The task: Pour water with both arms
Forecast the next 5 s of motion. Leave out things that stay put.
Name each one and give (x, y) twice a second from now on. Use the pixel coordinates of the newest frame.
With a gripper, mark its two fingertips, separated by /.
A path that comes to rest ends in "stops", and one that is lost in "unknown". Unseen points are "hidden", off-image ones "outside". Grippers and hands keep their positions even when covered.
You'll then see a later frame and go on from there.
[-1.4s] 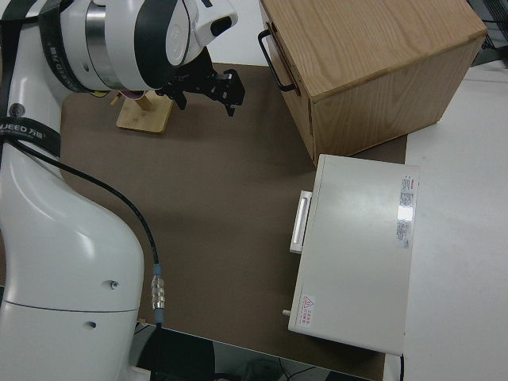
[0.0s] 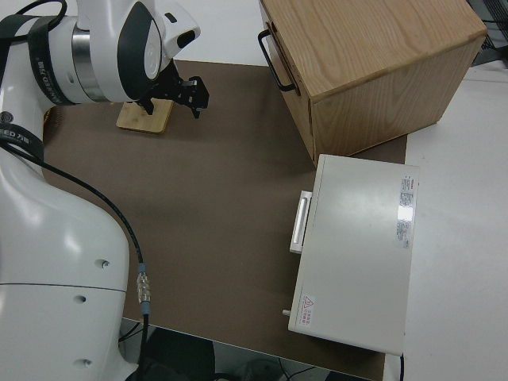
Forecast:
pink mug: hidden hidden hidden (139, 79) (139, 79) (139, 77) (140, 71) (140, 66) (139, 71) (138, 77) (137, 76)
robot's right gripper: (190, 117)/(149, 115) (170, 121)/(132, 123) (163, 118)/(128, 124) (163, 104)/(131, 112) (166, 89)/(136, 99) (161, 89)/(143, 96) (147, 91)/(146, 92) (148, 89)/(147, 90) (152, 85)/(137, 91) (147, 77)/(145, 78) (147, 75)/(145, 76)

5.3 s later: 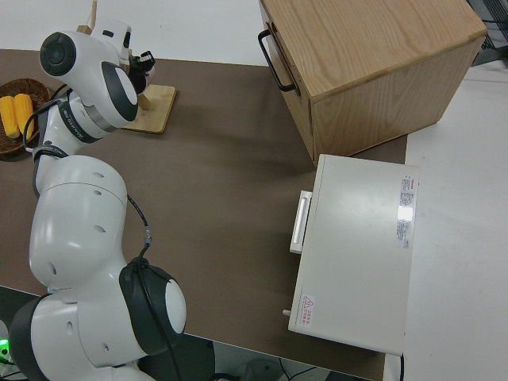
pink mug: (136, 75) (157, 71) (170, 97) (177, 137) (133, 154) (89, 171) (62, 175) (58, 174) stops
robot's right gripper: (146, 72)/(145, 73) (175, 64)/(173, 65) (204, 84)/(202, 86) (188, 128)/(187, 128) (130, 155)/(128, 155) (86, 177)/(85, 176) (64, 180)/(63, 179) (56, 179)/(55, 178) (55, 181)/(54, 180) (63, 181)/(45, 174) (74, 169)/(47, 154)

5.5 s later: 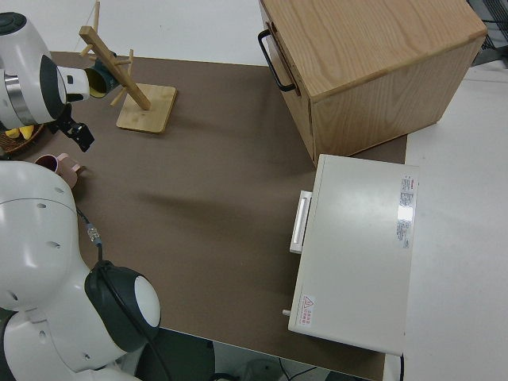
white water bottle: hidden hidden hidden (8, 181) (16, 186) (18, 186) (20, 186) (21, 181) (22, 174) (23, 171) (24, 168)
robot's left gripper: outside (1, 171)/outside (8, 182)/outside (15, 188)/outside (23, 194)/(7, 190) (28, 194)/(12, 190) (28, 193)/(12, 189) (29, 195)/(13, 192) (31, 192)/(14, 190) stops
robot's right gripper: (92, 146)/(62, 130) (146, 131)/(112, 120) (189, 123)/(152, 121) (220, 111)/(181, 112) (241, 110)/(202, 113) (241, 110)/(202, 113) (240, 104)/(200, 108) (236, 87)/(194, 91) (235, 81)/(193, 86) stops

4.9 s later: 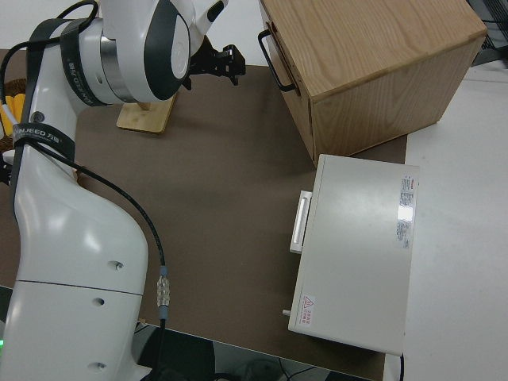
robot's left gripper: (29, 190)/(12, 187) (29, 191)/(12, 188) (26, 192)/(8, 190) (24, 192)/(6, 189) (24, 189)/(6, 188) (9, 181)/outside outside outside outside outside outside

